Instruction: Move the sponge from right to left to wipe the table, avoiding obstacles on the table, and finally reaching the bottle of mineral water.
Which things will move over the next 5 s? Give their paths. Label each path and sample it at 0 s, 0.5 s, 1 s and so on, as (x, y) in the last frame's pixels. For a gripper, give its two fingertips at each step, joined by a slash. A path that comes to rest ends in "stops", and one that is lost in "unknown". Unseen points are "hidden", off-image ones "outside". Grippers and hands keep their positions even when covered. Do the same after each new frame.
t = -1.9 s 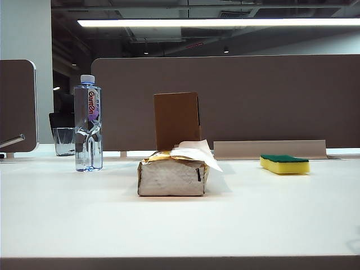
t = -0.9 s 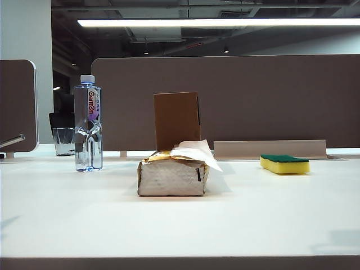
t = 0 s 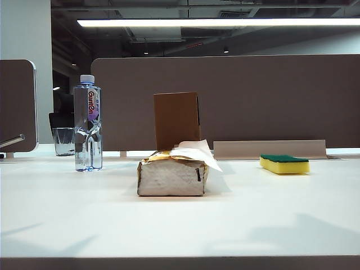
yellow and green sponge: (285, 164) (285, 164) (285, 164) (285, 164) (285, 164) (285, 164) (286, 164) (285, 162) (287, 162) (295, 165) (306, 170)
robot's left gripper: outside outside outside outside (5, 4)/outside stops
robot's right gripper: outside outside (309, 40)/(346, 58) (290, 104)/(323, 120) (281, 131)/(311, 146) (274, 146)/(302, 160) (276, 157)/(301, 168) (286, 168)/(288, 169) (289, 170)/(291, 171) (295, 173)/(296, 174) (308, 180)/(309, 181)

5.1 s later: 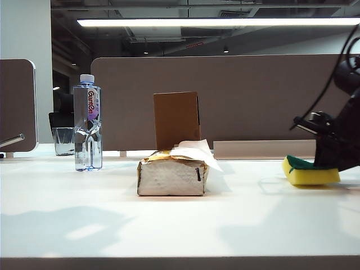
yellow and green sponge: (310, 172) (335, 185) (359, 198) (356, 206) (299, 211) (193, 206) (154, 207) (142, 211) stops
robot's left gripper: (5, 5)/outside (5, 5)/outside (6, 5)/outside (6, 5)/outside (5, 5)/outside (5, 5)/outside (5, 7)/outside (5, 7)/outside (5, 7)/outside (8, 19)/outside (7, 20)/outside
robot's right gripper: (312, 182)/(314, 183) (340, 198)/(343, 199) outside outside (297, 219)/(300, 221) (188, 216)/(191, 218) (160, 213)/(162, 214) (141, 198)/(168, 216) (160, 172)/(197, 196) (213, 82)/(247, 107) (358, 10)/outside

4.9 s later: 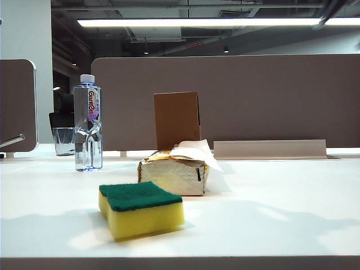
yellow and green sponge: (141, 210) (141, 210) (141, 210) (142, 210) (146, 208) (145, 209) (146, 210) (144, 210) (141, 209) (96, 206) (8, 201)
robot's left gripper: (7, 20)/outside outside (37, 101)/(59, 38) (72, 200)/(105, 154) (112, 199)/(144, 158) (121, 216)/(157, 177) (128, 216)/(163, 178) (131, 217)/(141, 207) (132, 215)/(133, 213) (85, 218)/(86, 217) outside
robot's right gripper: (320, 23)/(359, 45) outside outside outside outside outside stops

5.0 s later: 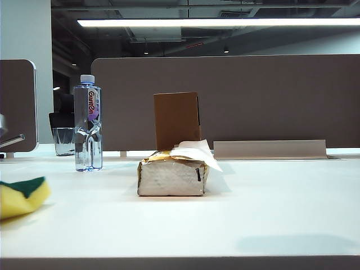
yellow and green sponge: (6, 201) (9, 196) (28, 188) (63, 177) (73, 171) (73, 170) (73, 171) (71, 173) stops
robot's left gripper: outside outside (16, 201)/(17, 200) (53, 189)/(55, 188) (64, 179)/(65, 179) (59, 179)/(67, 176) (49, 177)/(67, 172) (43, 176)/(65, 168) (43, 162)/(68, 153) (48, 96)/(71, 86) (31, 8)/outside

